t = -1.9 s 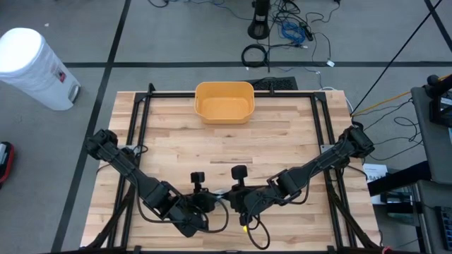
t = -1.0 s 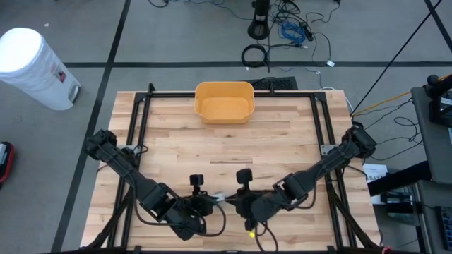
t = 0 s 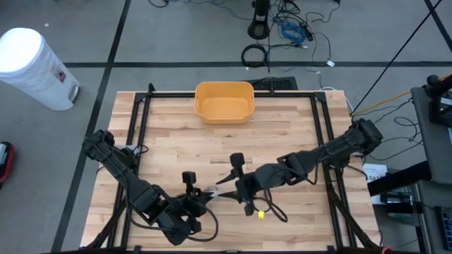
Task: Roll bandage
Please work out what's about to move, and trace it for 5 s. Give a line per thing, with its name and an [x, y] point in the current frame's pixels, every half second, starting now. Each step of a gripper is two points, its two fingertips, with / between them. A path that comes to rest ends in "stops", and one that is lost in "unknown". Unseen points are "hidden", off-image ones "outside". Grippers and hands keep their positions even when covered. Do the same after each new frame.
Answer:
clear plastic zip bag: [206, 195] [207, 196] [208, 197] [209, 199] [211, 200] stops
dark green bandage roll: [211, 192] [212, 193] [213, 194] [214, 197] [216, 201] [221, 205] [221, 203] stops
robot's right gripper: [218, 195]/[216, 186] [218, 200]/[217, 191] [215, 196]/[214, 194] [215, 195]/[215, 195] [216, 195]/[216, 195] [216, 195]/[216, 195] [217, 196]/[217, 196] [221, 196]/[221, 196] [222, 198]/[221, 194] [217, 200]/[215, 193] [216, 198]/[216, 198]

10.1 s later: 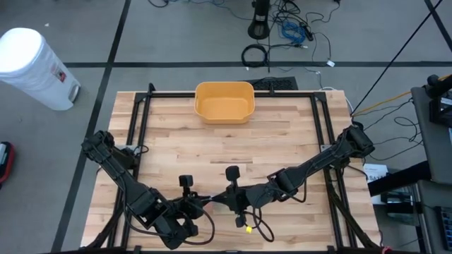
clear plastic zip bag: [215, 204] [215, 205] [214, 205] [211, 215] [212, 214] [214, 211] [219, 207] [223, 203] stops
red bandage roll: [207, 205] [208, 207] [207, 207] [203, 210] [207, 211] [211, 210] [215, 206] stops
dark green bandage roll: [220, 205] [220, 207] [219, 208] [213, 218] [218, 219] [223, 218] [227, 213] [230, 208] stops
robot's right gripper: [212, 200]/[212, 200] [216, 201]/[216, 201] [226, 202]/[226, 202] [236, 200]/[236, 200] [228, 207]/[228, 202] [224, 211]/[224, 197] [224, 195]/[225, 185] [224, 194]/[224, 193] [228, 197]/[228, 197] [229, 202]/[229, 201] [224, 203]/[223, 198]

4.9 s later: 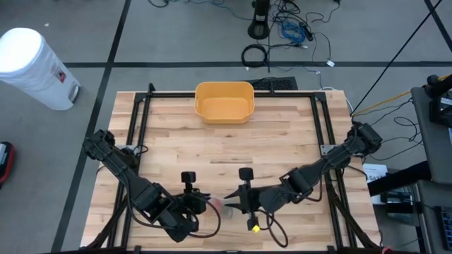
clear plastic zip bag: [219, 205] [226, 199] [228, 199] [228, 202] [229, 204] [231, 205] [232, 208] [232, 209] stops
red bandage roll: [215, 205] [220, 200] [223, 201] [226, 203] [230, 205] [233, 208] [232, 210] stops
dark green bandage roll: [226, 211] [233, 202] [236, 202] [239, 204] [243, 206] [246, 208] [245, 209] stops
robot's left gripper: [210, 194]/[210, 196] [212, 191]/[212, 192] [212, 192]/[212, 194] [209, 195]/[209, 196] [206, 197]/[206, 199] [204, 197]/[204, 198] [203, 197]/[204, 206] [195, 201]/[198, 211] [196, 205]/[199, 214] [206, 208]/[209, 218] [207, 211]/[208, 214]
robot's right gripper: [225, 203]/[225, 198] [221, 197]/[221, 193] [221, 193]/[221, 193] [224, 195]/[224, 195] [232, 200]/[232, 200] [238, 201]/[238, 201] [238, 201]/[238, 201] [239, 204]/[239, 204] stops

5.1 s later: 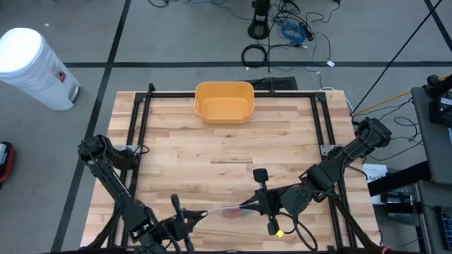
clear plastic zip bag: [232, 212] [220, 195] [225, 157] [226, 130] [227, 103] [225, 95] [220, 95] [220, 94] [222, 93] [221, 94] [220, 99]
red bandage roll: [231, 212] [208, 198] [223, 159] [222, 132] [221, 104] [220, 98] [214, 98] [214, 97] [219, 95] [215, 96] [212, 100]
dark green bandage roll: [244, 211] [218, 201] [234, 167] [232, 139] [231, 111] [229, 106] [222, 106] [221, 103] [227, 99] [223, 99] [221, 102]
robot's left gripper: [208, 212]/[208, 212] [203, 195]/[203, 195] [209, 152]/[209, 152] [209, 113]/[209, 113] [209, 86]/[209, 86] [208, 79]/[208, 79] [208, 82]/[208, 82] [209, 87]/[209, 87] [206, 82]/[207, 84] [208, 84]/[209, 85] [203, 79]/[207, 86]
robot's right gripper: [240, 206]/[240, 206] [236, 191]/[236, 191] [240, 160]/[240, 160] [239, 122]/[239, 122] [243, 93]/[243, 93] [235, 83]/[235, 83] [232, 86]/[232, 86] [232, 85]/[232, 85] [237, 80]/[237, 80] [236, 80]/[238, 75] [239, 81]/[240, 75]

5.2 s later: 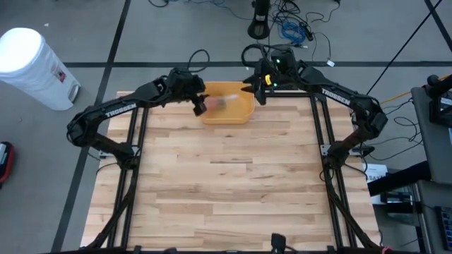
clear plastic zip bag: [220, 102] [221, 113] stops
robot's left gripper: [205, 87]/[208, 94] [207, 102]/[209, 109] [209, 126]/[210, 132] [202, 148]/[202, 148] [206, 163]/[206, 163] [201, 161]/[201, 161] [194, 155]/[194, 155] [188, 152]/[188, 152] [185, 151]/[185, 152] [179, 150]/[179, 151] [179, 150]/[179, 150]
robot's right gripper: [241, 88]/[242, 82] [247, 104]/[247, 99] [260, 129]/[260, 127] [270, 145]/[270, 145] [267, 157]/[267, 157] [264, 159]/[264, 159] [266, 161]/[266, 161] [270, 163]/[270, 163] [272, 163]/[272, 163] [279, 161]/[279, 161] [284, 156]/[284, 156]

